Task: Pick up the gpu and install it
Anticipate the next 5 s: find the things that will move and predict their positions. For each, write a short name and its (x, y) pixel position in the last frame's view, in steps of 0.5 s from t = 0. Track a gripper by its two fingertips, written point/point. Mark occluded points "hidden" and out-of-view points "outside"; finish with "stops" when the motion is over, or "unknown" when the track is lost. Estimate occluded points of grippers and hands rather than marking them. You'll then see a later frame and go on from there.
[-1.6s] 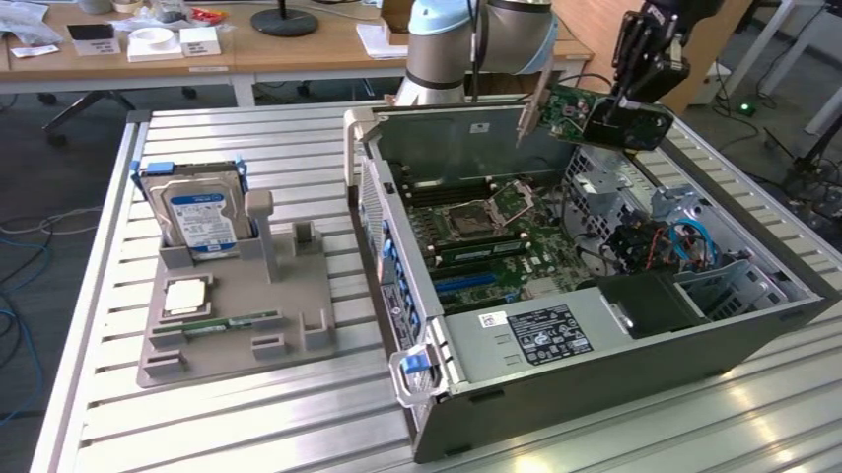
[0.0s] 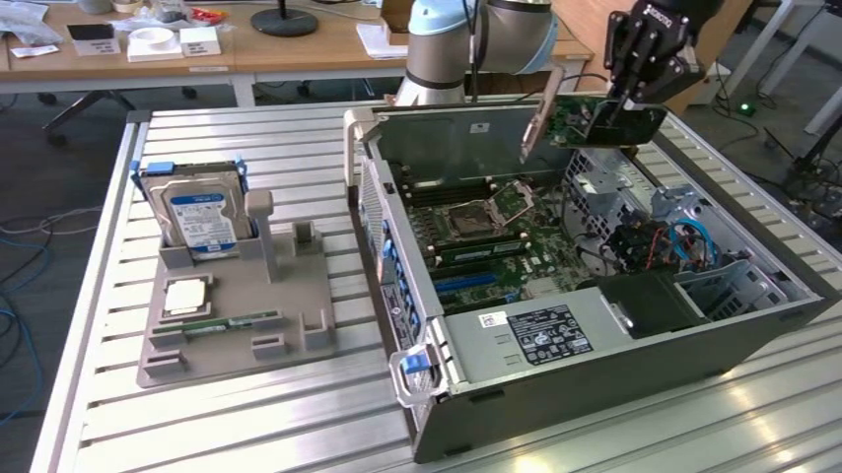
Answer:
green graphics card with black fan: (596, 121) (596, 122) (596, 122) (596, 122) (596, 124) (595, 126) (593, 127) (592, 129) (588, 135) (584, 141) (580, 147)
gripper: (608, 116)/(615, 125) (607, 117)/(615, 125) (607, 117)/(616, 125) (607, 117)/(616, 126) (607, 119)/(616, 127) (606, 121)/(614, 130) (605, 122)/(613, 130) (604, 124)/(612, 132) (599, 130)/(607, 138) (594, 137)/(602, 145) (590, 142)/(597, 151)

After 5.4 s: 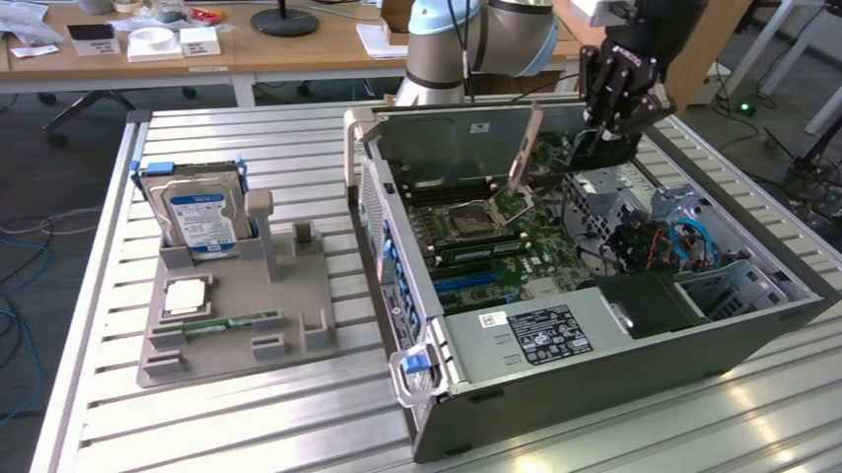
green graphics card with black fan: (576, 152) (569, 153) (561, 153) (554, 154) (547, 155) (544, 155) (540, 158) (537, 162) stops
gripper: (586, 144)/(594, 152) (578, 145)/(585, 154) (569, 147)/(577, 155) (563, 148)/(570, 156) (556, 148)/(563, 157) (552, 149)/(559, 158) (550, 152)/(557, 161) (547, 158)/(554, 167) stops

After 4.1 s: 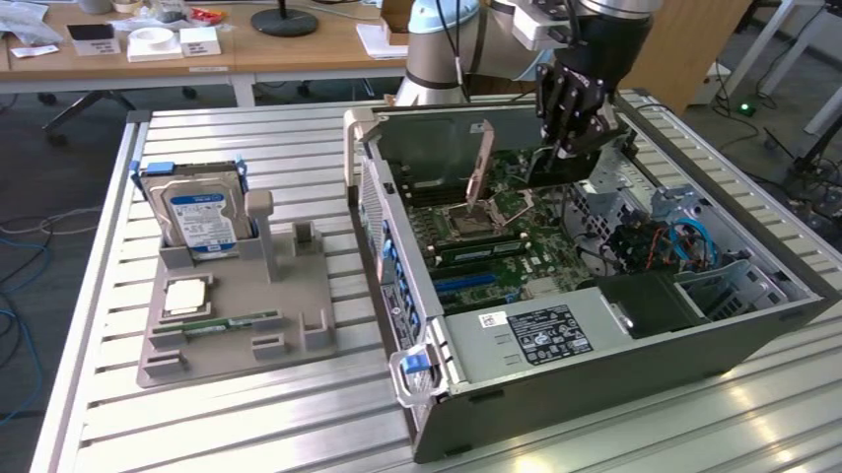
green graphics card with black fan: (535, 167) (535, 167) (535, 168) (533, 171) (533, 172) (532, 173) (531, 177) (528, 180) (525, 183) (523, 185) (521, 189)
gripper: (545, 161)/(552, 170) (545, 161)/(552, 170) (545, 161)/(552, 170) (543, 164)/(550, 173) (543, 165)/(550, 174) (543, 166)/(549, 174) (541, 168)/(547, 177) (537, 172)/(544, 181) (535, 175)/(541, 184) (533, 178)/(540, 188) (533, 182)/(539, 191)

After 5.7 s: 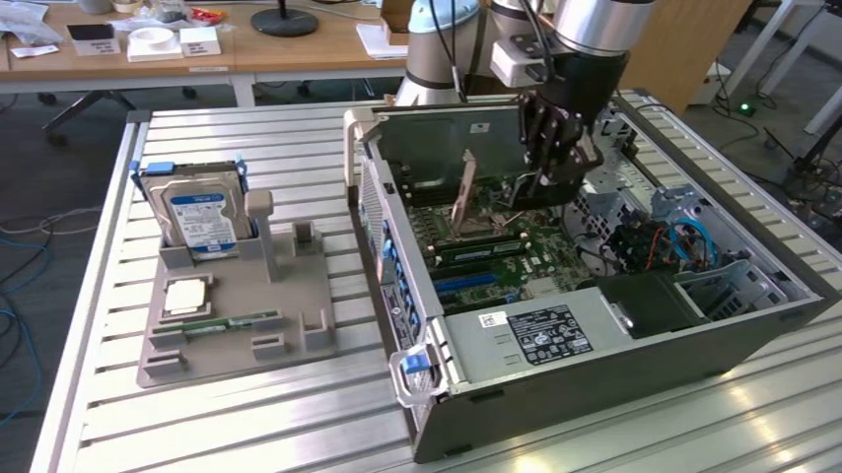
green graphics card with black fan: (517, 193) (515, 196) (514, 198) (512, 201) (511, 202) (511, 202) (509, 205) (506, 208) (504, 211) (502, 215) (500, 219)
gripper: (529, 186)/(535, 195) (526, 189)/(532, 198) (525, 191)/(531, 200) (523, 194)/(529, 203) (522, 195)/(528, 204) (521, 196)/(527, 205) (519, 198)/(525, 207) (517, 200)/(523, 210) (515, 204)/(521, 213) (514, 207)/(520, 217) (511, 212)/(518, 221)

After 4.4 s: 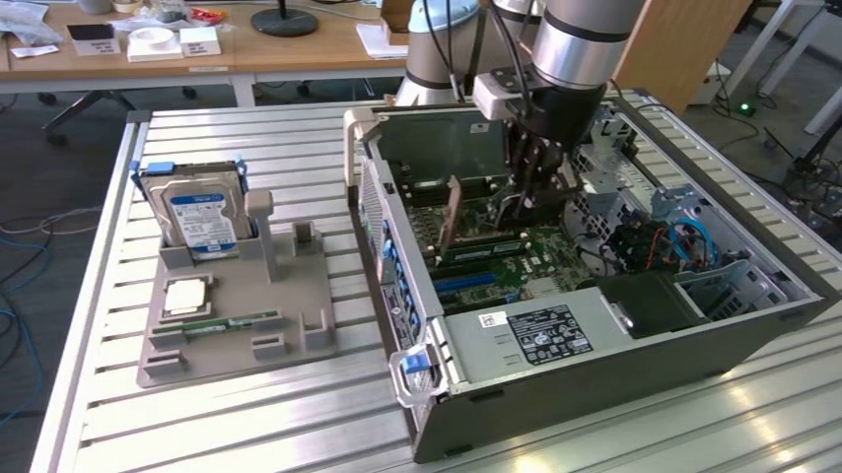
green graphics card with black fan: (503, 214) (500, 218) (498, 222) (495, 226) (493, 230) stops
gripper: (514, 207)/(520, 216) (512, 211)/(518, 220) (509, 215)/(515, 224) (506, 218)/(512, 228) (503, 222)/(509, 232) stops

